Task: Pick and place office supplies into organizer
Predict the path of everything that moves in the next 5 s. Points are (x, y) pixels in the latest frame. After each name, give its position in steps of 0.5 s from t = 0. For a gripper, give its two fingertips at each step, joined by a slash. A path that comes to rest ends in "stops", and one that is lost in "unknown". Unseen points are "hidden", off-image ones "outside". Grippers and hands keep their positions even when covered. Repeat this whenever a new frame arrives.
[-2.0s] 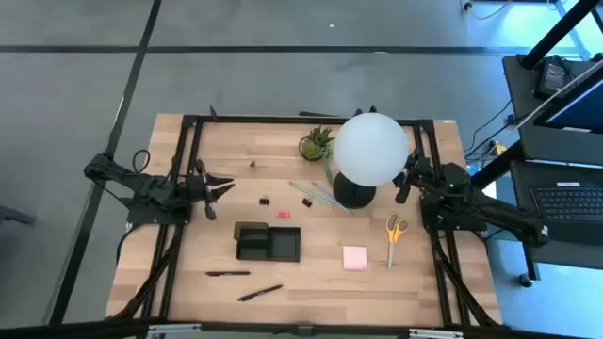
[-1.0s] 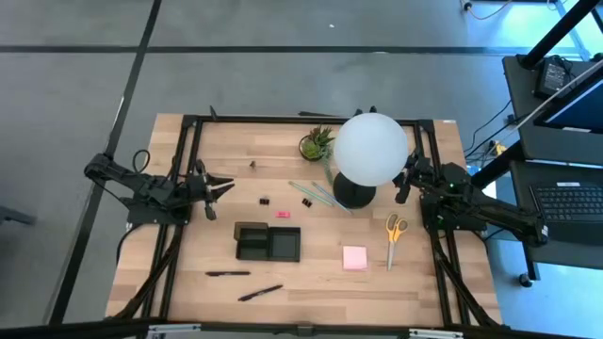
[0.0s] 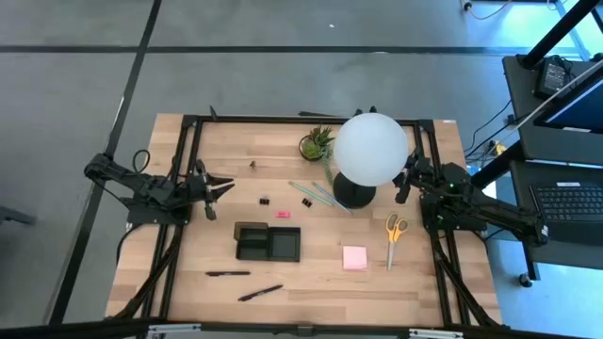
robot's left gripper: (234, 181)/(235, 184) (234, 181)/(235, 184) (234, 181)/(235, 184) (234, 181)/(235, 184) (234, 181)/(235, 184) (234, 180)/(235, 184) (235, 183)/(236, 192) (233, 176)/(236, 190) (230, 159)/(237, 170) (244, 154)/(253, 163) (251, 159)/(260, 166)

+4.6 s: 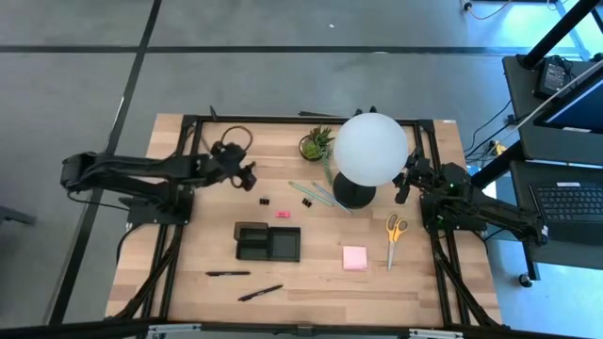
small black binder clip: (253, 164) hidden hidden hidden hidden hidden hidden hidden hidden (268, 204) hidden
robot's left gripper: (247, 155)/(256, 164) (250, 159)/(259, 165) (248, 155)/(257, 161) (248, 160)/(257, 165) (250, 162)/(259, 168) (252, 164)/(257, 167) (253, 164)/(256, 166) (254, 164)/(255, 165) (259, 160)/(260, 161) (271, 182)/(272, 183) (264, 228)/(264, 230)

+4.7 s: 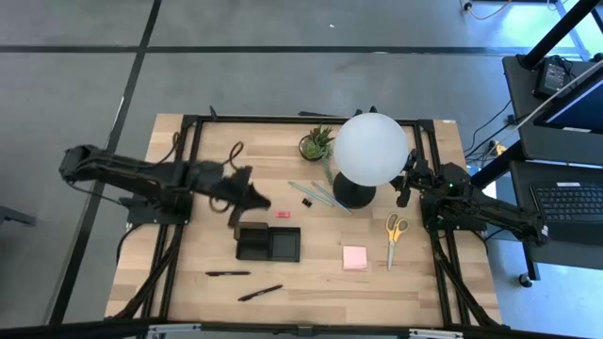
small black binder clip: (268, 204) hidden hidden hidden hidden (254, 247) stops
robot's left gripper: (271, 205)/(271, 207) (259, 241)/(259, 242) (259, 254)/(259, 256) (261, 254)/(261, 255) (261, 256)/(261, 257) (262, 253)/(261, 254) (263, 251)/(262, 256) (264, 255)/(262, 265) (266, 262)/(262, 275) (238, 264)/(236, 276) (218, 268)/(219, 279)

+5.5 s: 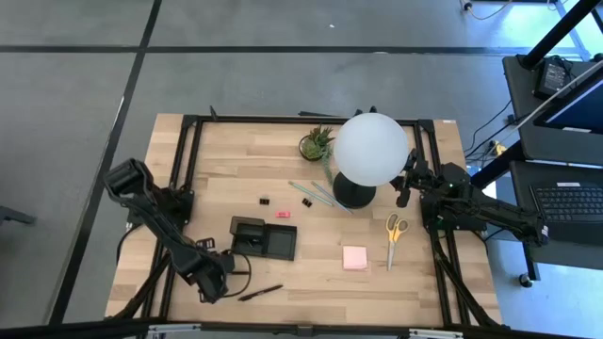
robot's left gripper: (211, 268)/(212, 279) (212, 268)/(213, 275) (214, 269)/(214, 274) (215, 270)/(215, 272) (219, 268)/(219, 270) (215, 270)/(215, 272) (201, 258)/(201, 259) (207, 237)/(207, 239) (217, 224)/(217, 226) (221, 217)/(221, 219) (223, 217)/(222, 219)

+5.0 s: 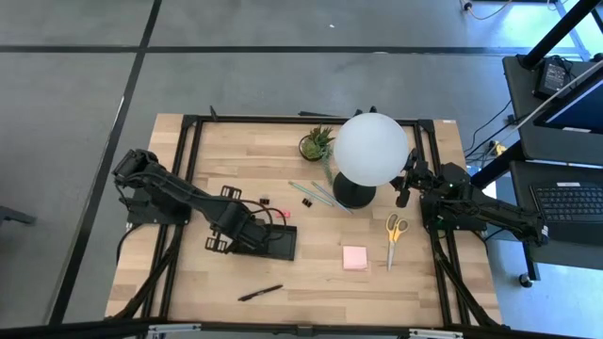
robot's left gripper: (223, 217)/(222, 219) (224, 215)/(223, 217) (228, 209)/(227, 210) (238, 200)/(237, 201) (247, 197)/(246, 198) (247, 197)/(246, 197) (244, 204)/(243, 204) (250, 208)/(249, 208) (251, 211)/(250, 211) (251, 212)/(247, 211) (250, 211)/(244, 211)

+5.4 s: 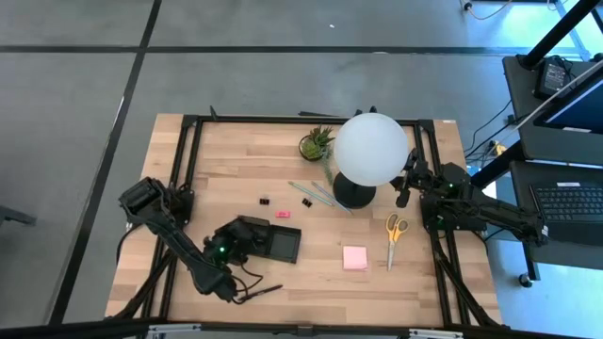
black pen: (260, 293) (260, 293) (260, 293) (260, 293) (260, 293) (261, 291) (262, 293) (263, 296) (261, 293) (257, 287) (252, 280)
robot's left gripper: (243, 217)/(238, 219) (243, 225)/(240, 228) (253, 255)/(254, 262) (257, 283)/(260, 295) (254, 293)/(257, 306) (248, 296)/(250, 307) (245, 296)/(247, 304) (245, 299)/(245, 301) (246, 297)/(247, 300) (243, 288)/(244, 290) (234, 274)/(234, 276)

